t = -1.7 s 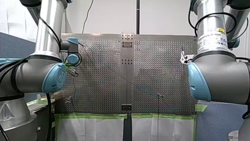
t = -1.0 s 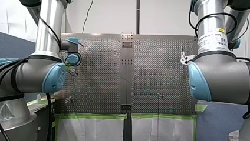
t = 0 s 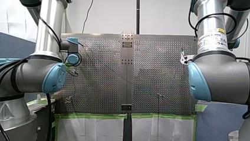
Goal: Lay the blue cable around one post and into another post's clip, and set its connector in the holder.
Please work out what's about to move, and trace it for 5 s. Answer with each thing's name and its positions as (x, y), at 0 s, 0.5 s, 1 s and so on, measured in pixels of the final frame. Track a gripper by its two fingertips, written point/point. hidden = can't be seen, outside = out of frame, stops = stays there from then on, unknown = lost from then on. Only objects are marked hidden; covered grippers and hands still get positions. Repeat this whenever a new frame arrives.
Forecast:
left gripper: (77, 60)/(75, 65) (77, 60)/(75, 65) (77, 59)/(75, 64) (76, 57)/(75, 63) (75, 55)/(75, 61) (74, 51)/(76, 57) (73, 44)/(76, 50) (72, 38)/(76, 43) (73, 30)/(77, 34) (73, 28)/(77, 31) (73, 31)/(75, 33)

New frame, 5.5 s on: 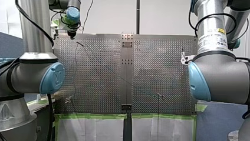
left gripper: (74, 37)/(72, 39) (74, 38)/(72, 40) (73, 38)/(71, 40) (73, 38)/(71, 40) (74, 39)/(72, 41) (80, 43)/(78, 46) (92, 56)/(90, 60) (102, 72)/(100, 77) (108, 87)/(105, 94) (107, 93)/(105, 102) (109, 91)/(107, 99)

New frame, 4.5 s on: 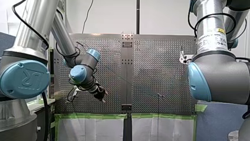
left gripper: (107, 93)/(105, 102) (109, 91)/(107, 100) (110, 86)/(109, 95) (111, 81)/(111, 90) (112, 76)/(112, 85) (108, 75)/(108, 84) (102, 78)/(102, 87) stops

